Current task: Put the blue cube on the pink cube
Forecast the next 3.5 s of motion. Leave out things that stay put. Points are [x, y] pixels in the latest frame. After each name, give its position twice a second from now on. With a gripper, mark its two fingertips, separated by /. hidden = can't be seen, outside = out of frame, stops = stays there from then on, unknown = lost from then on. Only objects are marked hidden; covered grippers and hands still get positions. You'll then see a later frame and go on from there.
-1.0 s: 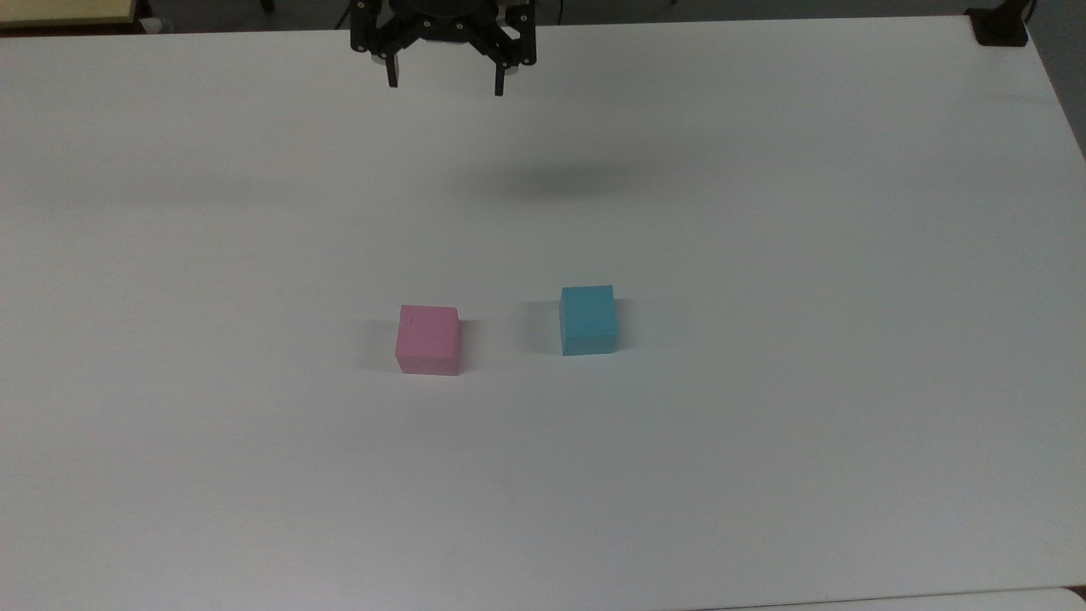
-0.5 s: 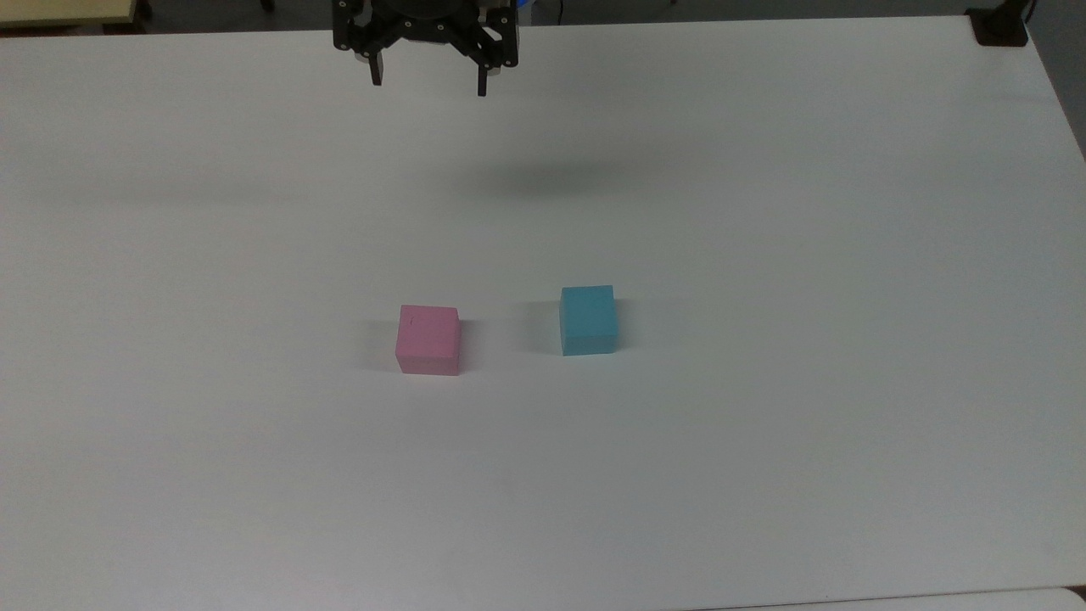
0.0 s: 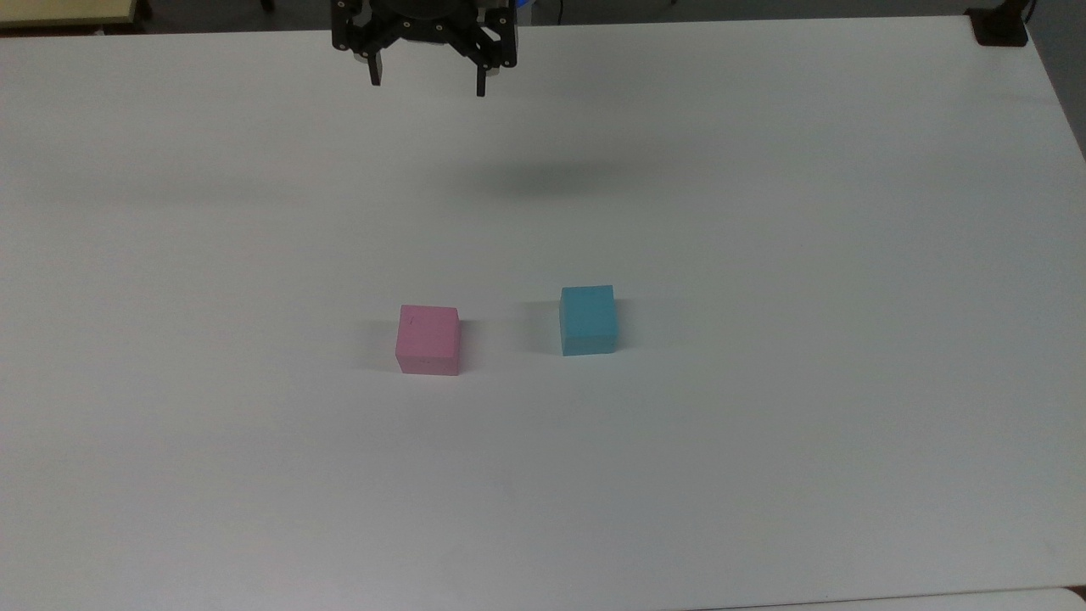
blue cube: [587, 321] [587, 321] [587, 321] [587, 321] [584, 323] [533, 294] [435, 303] [413, 316]
gripper: [382, 86]/[477, 94] [422, 146]/[513, 149] [509, 232]/[590, 230] [551, 284]/[625, 284] [579, 299]/[626, 303] [518, 268]/[567, 272] [399, 280]/[447, 286] [389, 302]/[466, 311]

